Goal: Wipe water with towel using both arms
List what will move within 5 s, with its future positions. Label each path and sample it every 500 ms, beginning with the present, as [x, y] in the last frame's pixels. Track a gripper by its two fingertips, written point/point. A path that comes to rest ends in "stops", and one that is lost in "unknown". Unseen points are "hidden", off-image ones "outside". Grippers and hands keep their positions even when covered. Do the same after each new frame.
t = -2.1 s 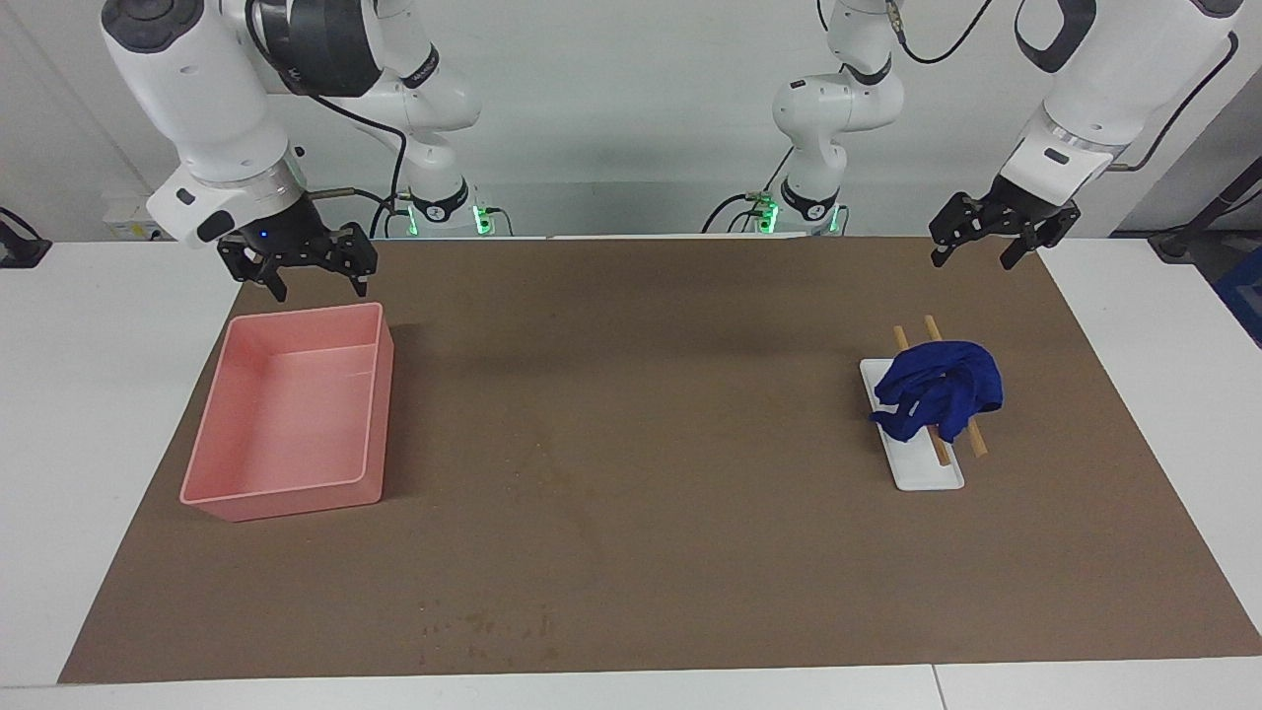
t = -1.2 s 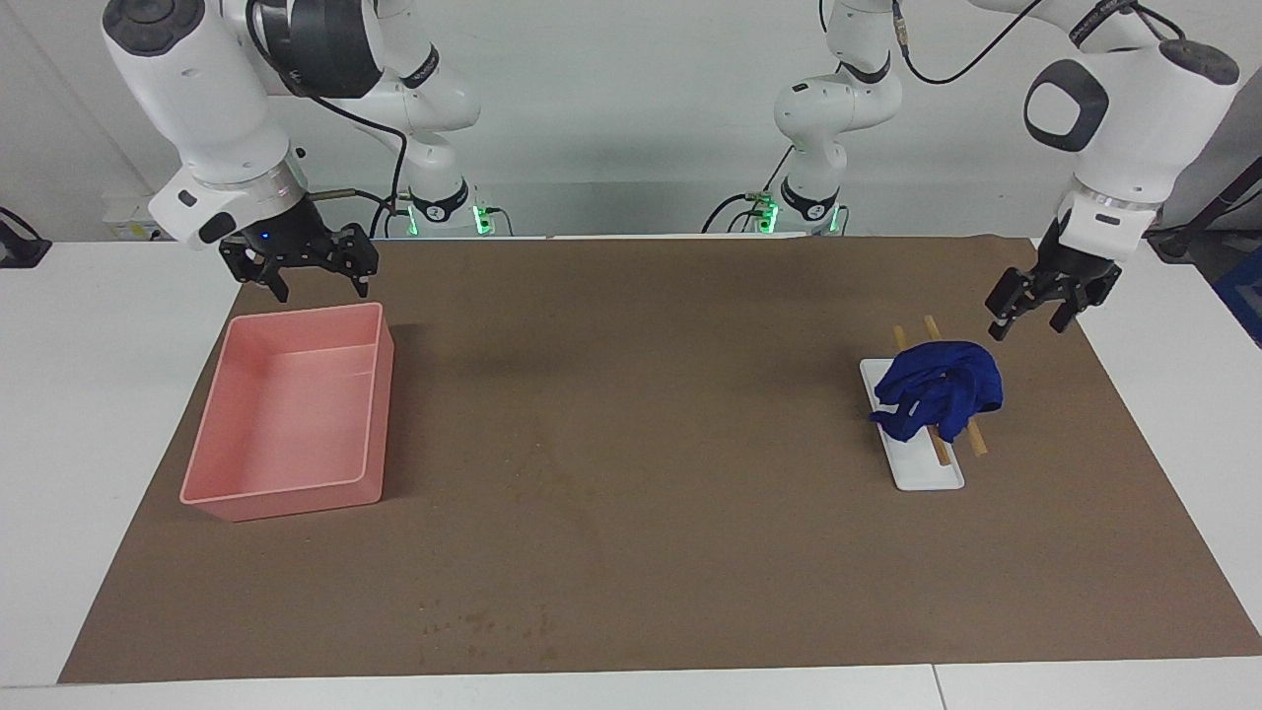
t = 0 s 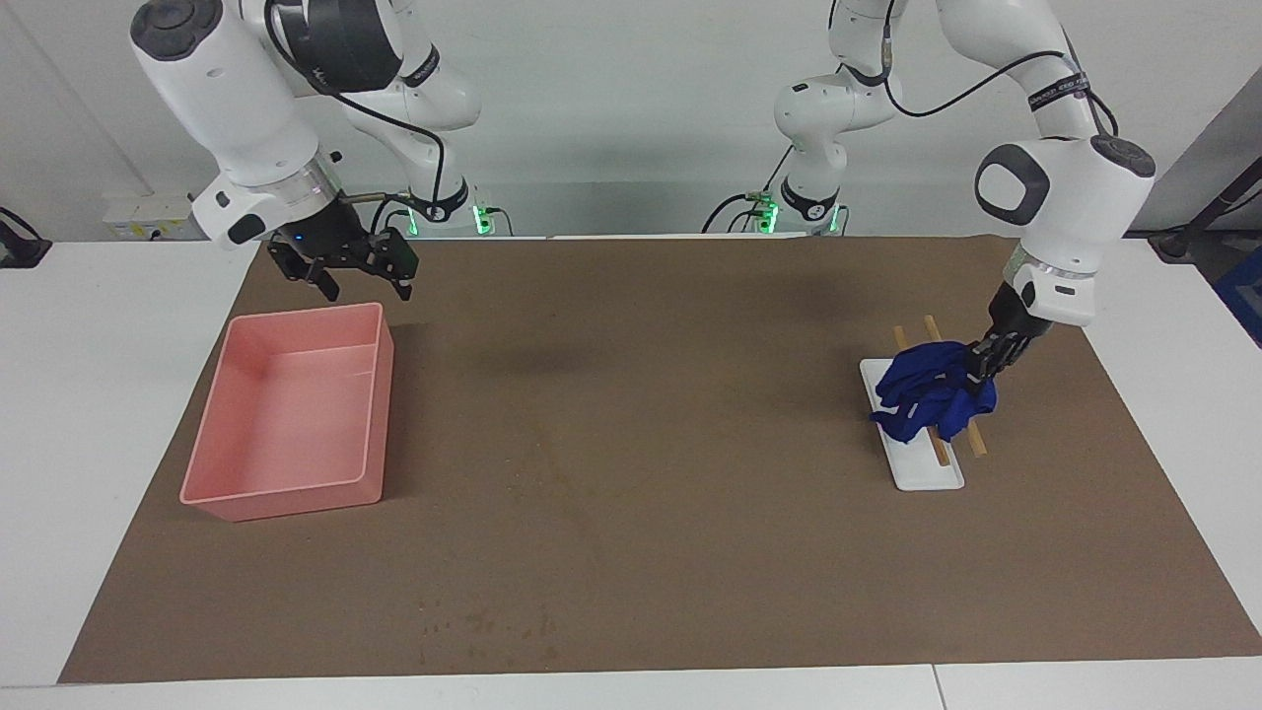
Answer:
blue towel: [935, 389] [909, 393] [776, 365] [699, 344] [672, 345] [664, 339] [655, 339] [546, 347] [523, 404] [537, 468] [563, 525]
robot's left gripper: [973, 391]/[980, 387] [936, 381]/[939, 378] [794, 347]/[793, 340] [715, 324]/[713, 317] [692, 320]/[689, 314] [680, 317]/[677, 311] [680, 320]/[677, 311] [746, 341]/[758, 317] [819, 345]/[871, 332] [876, 291]/[944, 289] [907, 253]/[977, 255]
robot's right gripper: [339, 295]/[406, 294] [446, 298]/[504, 302] [564, 299]/[596, 314] [627, 305]/[638, 335] [661, 328]/[671, 365] [670, 340]/[677, 358] [659, 341]/[663, 344] [550, 341]/[557, 342] [525, 402]/[533, 401] [538, 473]/[545, 473] [563, 533]/[572, 531]

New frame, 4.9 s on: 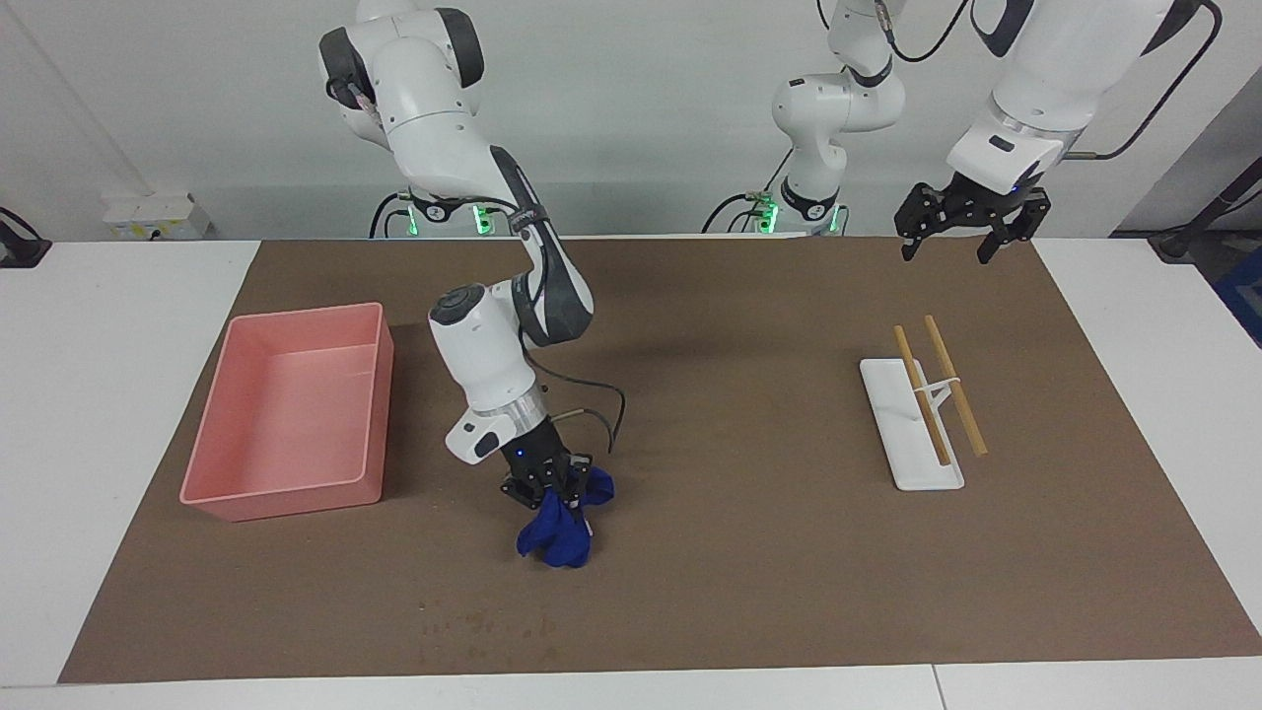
blue towel: [564, 519] [553, 521] [531, 472] [461, 374] [336, 335] [310, 371] [326, 421] stops
robot's right gripper: [565, 520]/[573, 518] [562, 530]/[570, 528] [535, 477]/[543, 475] [467, 374]/[475, 372] [329, 303]/[338, 301] [251, 353]/[265, 350] [204, 326]/[281, 310] [252, 271]/[331, 259] [271, 275]/[347, 267] [268, 275]/[344, 269] [291, 255]/[364, 254]

